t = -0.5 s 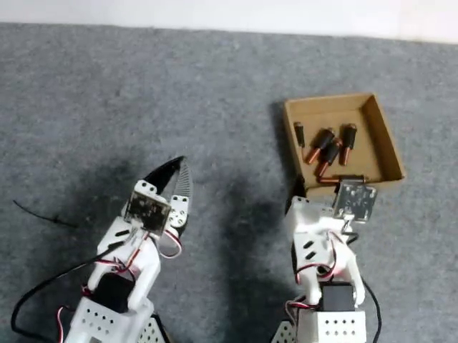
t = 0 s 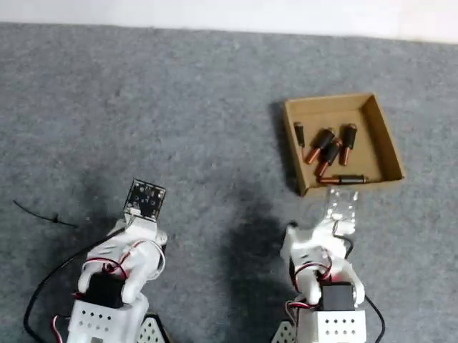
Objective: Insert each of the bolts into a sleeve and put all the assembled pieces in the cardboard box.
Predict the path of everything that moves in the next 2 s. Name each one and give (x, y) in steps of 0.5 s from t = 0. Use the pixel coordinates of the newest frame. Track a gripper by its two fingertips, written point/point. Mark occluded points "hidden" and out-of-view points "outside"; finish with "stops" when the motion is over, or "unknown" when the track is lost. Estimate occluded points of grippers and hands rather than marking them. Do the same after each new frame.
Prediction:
left gripper: (142, 242)/(145, 243) (134, 266)/(137, 267) stops
right gripper: (309, 248)/(315, 249) (310, 266)/(315, 267) stops

